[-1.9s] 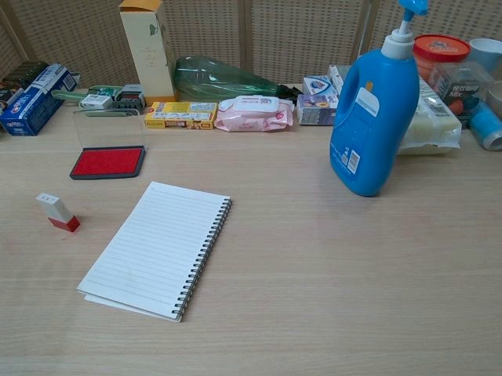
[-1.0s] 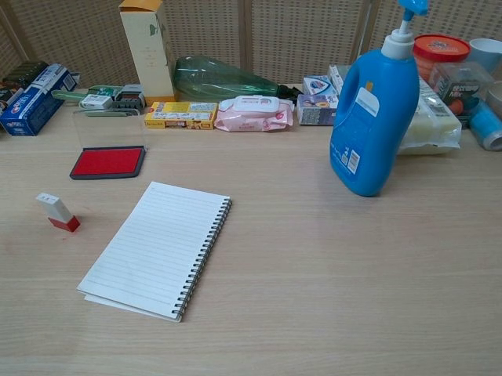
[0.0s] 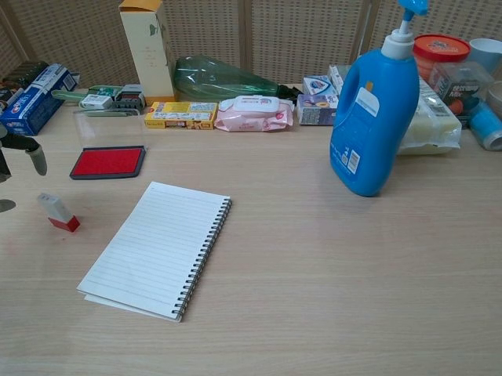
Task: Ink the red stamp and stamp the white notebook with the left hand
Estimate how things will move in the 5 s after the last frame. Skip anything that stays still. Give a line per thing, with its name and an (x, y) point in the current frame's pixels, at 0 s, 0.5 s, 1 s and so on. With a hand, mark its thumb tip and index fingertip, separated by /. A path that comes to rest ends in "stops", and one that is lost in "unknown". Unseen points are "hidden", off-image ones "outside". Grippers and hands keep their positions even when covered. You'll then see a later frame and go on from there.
red and white stamp: (58, 212) (58, 212) (58, 212) (58, 212) (61, 211) (61, 182) (51, 143) (61, 142) (72, 150) (78, 153) (78, 154)
robot hand: (14, 204)/(43, 173) (27, 211)/(53, 185) (38, 211)/(61, 191) (46, 208)/(61, 196) (45, 207)/(57, 200) (43, 178)/(53, 172) (35, 137)/(45, 130) (49, 137)/(60, 131) (62, 144)/(72, 138) (67, 147)/(77, 143) (69, 148)/(79, 143)

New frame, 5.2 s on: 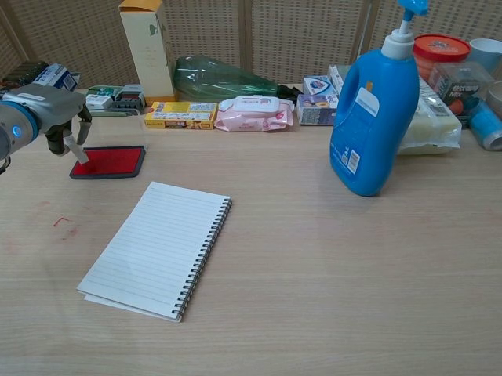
red and white stamp: (78, 154) (79, 154) (79, 153) (85, 148) (96, 135) (123, 179) (144, 275) (149, 284) (155, 284) (157, 285) (159, 287)
robot hand: (69, 148)/(79, 143) (70, 148)/(80, 144) (70, 148)/(80, 144) (75, 142)/(86, 139) (84, 127)/(95, 125) (109, 171)/(122, 172) (128, 267)/(144, 270) (134, 274)/(148, 279) (140, 275)/(155, 280) (143, 278)/(157, 282) (145, 280)/(160, 284)

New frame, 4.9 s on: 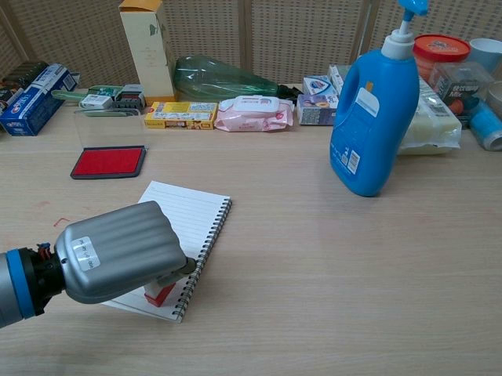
red and white stamp: (158, 287) (159, 287) (159, 287) (148, 258) (103, 193) (38, 178) (49, 189) (52, 198) (60, 201) (73, 202) (89, 200)
robot hand: (145, 280)/(160, 284) (147, 280)/(162, 284) (147, 280)/(162, 284) (133, 250)/(149, 253) (85, 185)/(103, 188) (22, 171)/(38, 172) (36, 183)/(51, 183) (41, 192)/(55, 193) (47, 195)/(59, 190) (57, 192)/(67, 189) (51, 180)/(60, 176)

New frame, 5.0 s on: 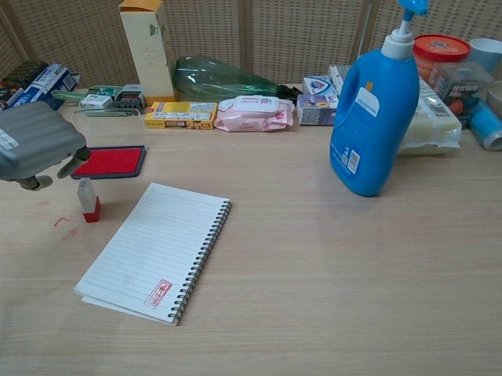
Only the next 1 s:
robot hand: (51, 180)/(60, 176) (8, 139)/(12, 130) outside

